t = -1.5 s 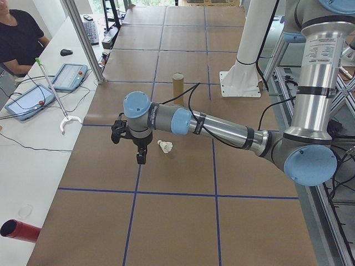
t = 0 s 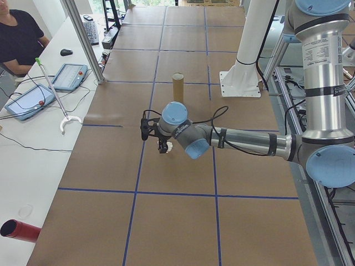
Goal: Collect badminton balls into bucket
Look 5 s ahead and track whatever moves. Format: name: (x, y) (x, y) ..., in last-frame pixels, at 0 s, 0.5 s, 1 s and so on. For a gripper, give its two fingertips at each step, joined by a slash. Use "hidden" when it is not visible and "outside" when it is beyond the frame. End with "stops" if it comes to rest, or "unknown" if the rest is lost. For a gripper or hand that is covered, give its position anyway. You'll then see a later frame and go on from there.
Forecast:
white shuttlecock: (165, 146) (165, 147) (165, 148) (165, 148) (165, 148) (166, 148) (167, 146) (169, 140) (170, 127) (169, 118) (165, 109)
black robot gripper: (163, 153)/(164, 148) (165, 153)/(165, 147) (167, 153)/(166, 147) (168, 152)/(167, 146) (168, 151)/(167, 147) (168, 150)/(167, 147) (170, 148)/(168, 145) (171, 141)/(170, 138) (172, 128)/(171, 125) (171, 119)/(170, 116) (167, 111)/(167, 108)

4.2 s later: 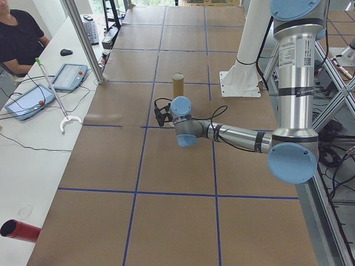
white shuttlecock: (171, 122) (167, 115) (162, 103) (157, 88) (157, 77) (160, 69) (166, 65) (172, 63) (175, 63) (176, 65) (176, 67)
black robot gripper: (172, 122)/(171, 119) (170, 117)/(169, 113) (165, 103)/(165, 100) (159, 86)/(159, 83) (158, 75)/(159, 73) (160, 66)/(161, 65) (166, 62)/(166, 61) (172, 60)/(173, 58) (175, 60)/(175, 58) (176, 62)/(176, 60) (176, 64)/(176, 62)

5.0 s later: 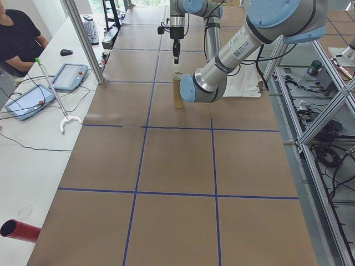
white shuttlecock: (176, 68) (177, 70) (177, 73) stops
black robot gripper: (176, 64)/(176, 62) (176, 63)/(177, 61) (175, 63)/(177, 60) (174, 62)/(177, 59) (156, 71)/(160, 66) (138, 79)/(142, 74) (132, 105)/(133, 100) (129, 134)/(126, 130) (132, 163)/(128, 160) (145, 191)/(146, 187) (150, 201)/(152, 197)

